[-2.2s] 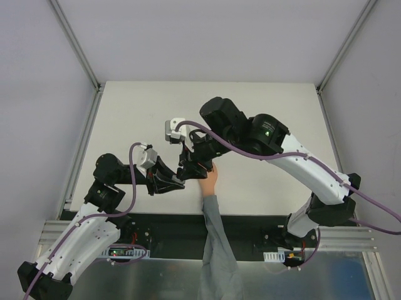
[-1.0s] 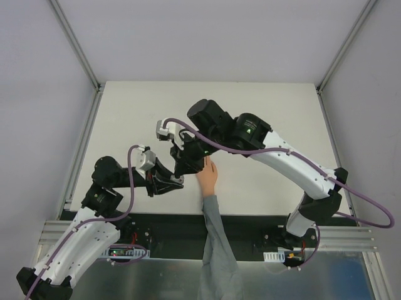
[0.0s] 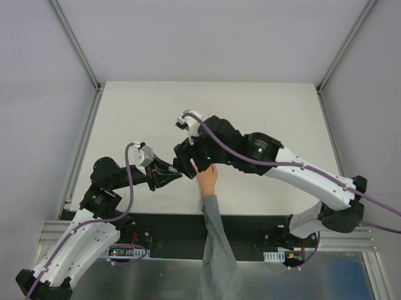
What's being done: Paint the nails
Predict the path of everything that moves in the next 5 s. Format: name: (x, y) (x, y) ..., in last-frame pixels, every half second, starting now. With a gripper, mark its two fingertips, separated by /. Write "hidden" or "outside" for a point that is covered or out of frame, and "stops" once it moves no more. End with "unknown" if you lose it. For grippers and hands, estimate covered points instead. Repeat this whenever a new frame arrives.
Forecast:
nail polish bottle with black cap: (174, 168) (177, 176) (177, 179) (176, 178) hidden (169, 165) (176, 178) (174, 184) (174, 186) (175, 183) hidden
robot's left gripper: (181, 169)/(182, 173) (184, 180)/(183, 184) (184, 181)/(183, 185) (182, 177)/(182, 182) (176, 169)/(178, 173) (177, 162)/(179, 166) (183, 182)/(182, 186) (181, 189)/(180, 193) (181, 190)/(179, 195) (181, 187)/(180, 192) (173, 162)/(175, 165)
robot's right gripper: (178, 168)/(191, 155) (178, 178)/(177, 166) (173, 177)/(172, 172) (169, 175)/(169, 171) (167, 162)/(171, 161) (169, 175)/(183, 163) (188, 183)/(188, 166) (177, 190)/(173, 177) (172, 190)/(168, 180) (169, 184)/(168, 183) (162, 160)/(163, 159)

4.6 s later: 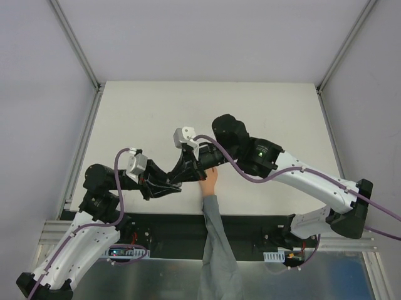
nail polish bottle with black cap: (175, 182) hidden (169, 164) (173, 172) (175, 178) (172, 173) (169, 164) (172, 165) (175, 173) stops
robot's left gripper: (181, 181)/(181, 185) (174, 162)/(175, 165) (178, 167)/(179, 170) (182, 175)/(181, 180) (182, 179)/(181, 183) (181, 173)/(181, 177) (177, 165)/(179, 169) (181, 168)/(182, 172) (183, 180)/(182, 184) (182, 181)/(182, 185) (181, 171)/(181, 175)
robot's right gripper: (169, 181)/(169, 179) (163, 159)/(165, 158) (168, 173)/(180, 157) (175, 181)/(177, 164) (167, 179)/(166, 172) (169, 170)/(169, 168) (166, 162)/(170, 159) (179, 166)/(187, 151) (173, 185)/(173, 173) (170, 180)/(169, 175) (168, 170)/(170, 167)

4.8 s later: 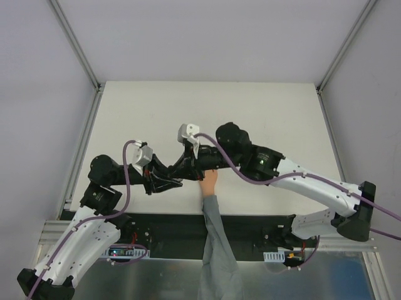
nail polish bottle with black cap: (175, 175) (175, 169) (174, 164) (173, 165) (171, 167) (169, 169) (172, 161) (173, 167) (175, 172) (175, 136) (183, 134)
robot's left gripper: (182, 177)/(182, 181) (180, 167)/(181, 170) (182, 169)/(183, 172) (183, 175)/(182, 179) (183, 177)/(182, 181) (180, 169)/(180, 173) (179, 164)/(180, 167) (182, 173)/(182, 176) (183, 174)/(183, 178) (180, 131)/(182, 134) (188, 137)/(189, 141)
robot's right gripper: (169, 175)/(169, 173) (168, 165)/(173, 161) (177, 171)/(183, 153) (171, 178)/(171, 167) (167, 172)/(167, 169) (168, 165)/(171, 162) (178, 159)/(193, 143) (172, 177)/(173, 160) (167, 169)/(167, 167) (172, 124)/(173, 123) (183, 137)/(195, 121)

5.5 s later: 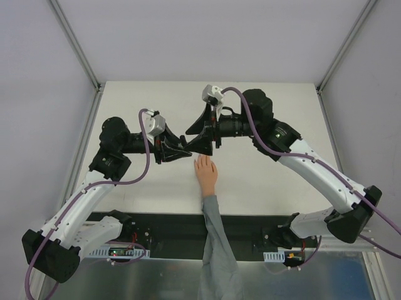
nail polish bottle with black cap: (185, 142) (185, 147) (186, 148) (187, 141) (186, 135) (186, 137) (186, 137) (186, 137) (186, 137) (188, 137) (194, 137)
robot's left gripper: (192, 148)/(192, 152) (193, 150)/(193, 154) (193, 152)/(192, 156) (193, 145)/(193, 148) (192, 140)/(193, 144) (193, 140)/(194, 143) (193, 141)/(194, 144) (194, 141)/(194, 145) (194, 141)/(194, 144) (193, 140)/(194, 144) (190, 134)/(195, 150)
robot's right gripper: (184, 148)/(186, 133) (182, 150)/(181, 140) (180, 142)/(180, 141) (182, 136)/(183, 135) (184, 136)/(193, 128) (182, 132)/(192, 122) (180, 135)/(186, 128) (181, 133)/(185, 128) (181, 131)/(184, 129) (183, 131)/(186, 128) (190, 132)/(193, 130)

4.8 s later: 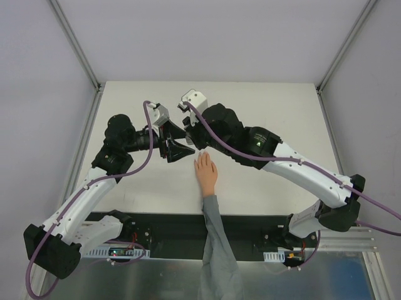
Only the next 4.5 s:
nail polish bottle with black cap: (189, 137) (205, 137) (229, 139) (253, 142) hidden hidden hidden hidden hidden (278, 163)
robot's left gripper: (191, 135)/(195, 149) (188, 129)/(195, 150) (171, 118)/(188, 132) (153, 115)/(176, 123) stops
robot's right gripper: (187, 131)/(190, 129) (199, 132)/(202, 130) (224, 132)/(228, 131) (277, 148)/(280, 149) (288, 160)/(291, 161) (284, 159)/(287, 161) (282, 157)/(285, 159) (278, 155)/(286, 160) (281, 133)/(293, 140) (282, 124)/(307, 130)

